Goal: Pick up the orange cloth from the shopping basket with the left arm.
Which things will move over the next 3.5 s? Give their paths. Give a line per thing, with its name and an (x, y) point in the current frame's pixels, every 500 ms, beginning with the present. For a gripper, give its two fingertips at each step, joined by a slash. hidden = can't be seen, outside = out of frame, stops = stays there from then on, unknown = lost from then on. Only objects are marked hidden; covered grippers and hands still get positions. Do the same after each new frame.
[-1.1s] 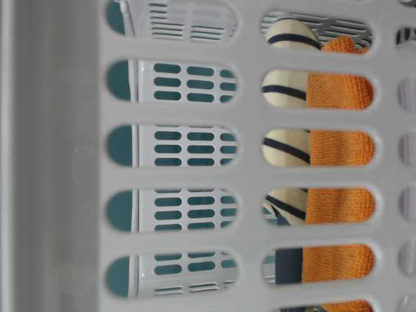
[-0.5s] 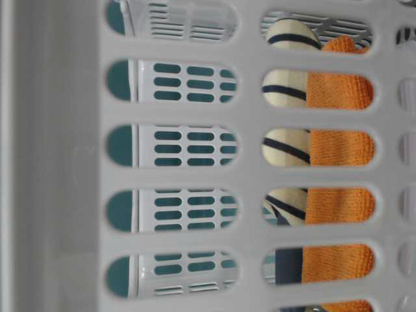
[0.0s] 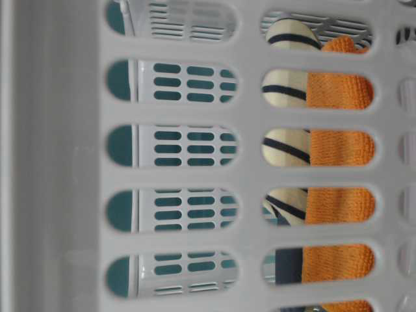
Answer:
orange cloth: (343, 177) (343, 177) (346, 178) (349, 180) (312, 180) (126, 177) hidden hidden
black robot gripper: outside (222, 182)/(205, 170) (297, 188)/(287, 171) (372, 193)/(369, 172) (328, 181)/(326, 173) (134, 174)/(130, 164) outside outside

